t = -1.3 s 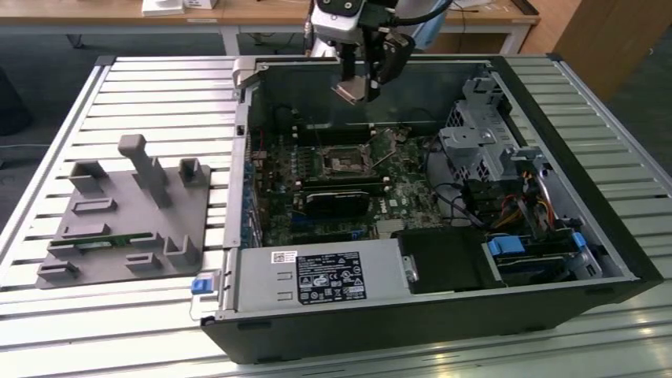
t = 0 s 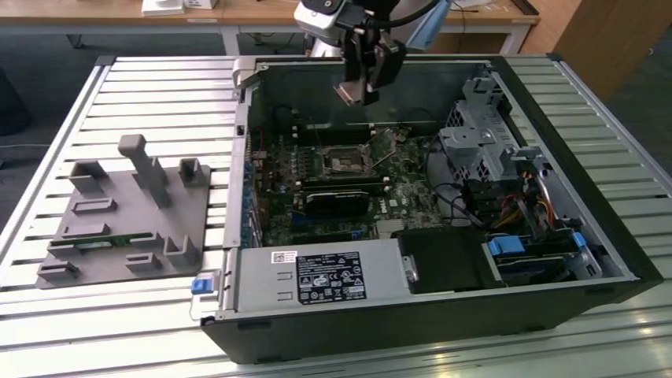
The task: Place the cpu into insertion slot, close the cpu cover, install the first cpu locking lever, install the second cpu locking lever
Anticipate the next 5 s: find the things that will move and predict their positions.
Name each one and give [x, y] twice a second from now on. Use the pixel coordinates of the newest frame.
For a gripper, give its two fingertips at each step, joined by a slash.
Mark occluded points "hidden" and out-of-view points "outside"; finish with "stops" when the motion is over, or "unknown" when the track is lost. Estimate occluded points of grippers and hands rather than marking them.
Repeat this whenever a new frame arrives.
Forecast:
silver CPU chip: [352, 92] [352, 93] [352, 94] [351, 96] [350, 97] [350, 100] [350, 104] [351, 107] [351, 111] [350, 115] [350, 118]
gripper: [367, 115]/[352, 96] [367, 117]/[354, 97] [366, 118]/[356, 98] [365, 119]/[357, 99] [360, 122]/[354, 101] [359, 125]/[353, 104] [359, 128]/[353, 107] [359, 132]/[353, 111] [359, 136]/[353, 115] [358, 138]/[353, 117] [358, 141]/[352, 121]

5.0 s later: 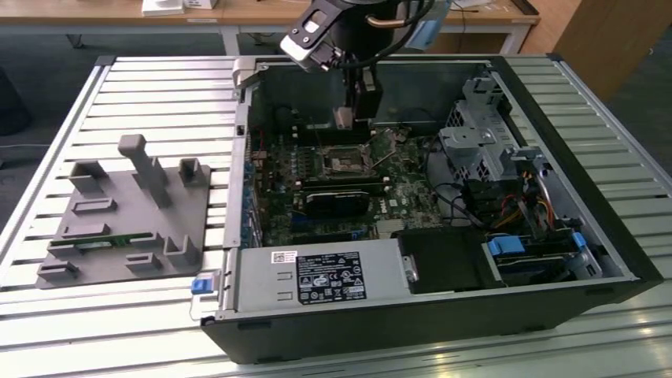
silver CPU chip: [350, 118] [349, 121] [349, 125] [348, 128] [348, 131] stops
gripper: [358, 141]/[352, 121] [357, 145]/[352, 124] [357, 148]/[352, 128] [356, 152]/[351, 131] [355, 155]/[350, 134] [354, 157]/[349, 137] stops

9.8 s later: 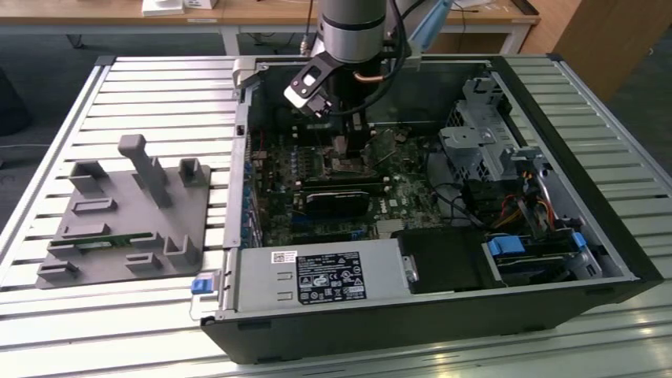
silver CPU chip: [346, 144] [346, 145] [346, 147] [346, 149] [346, 151] [346, 153] stops

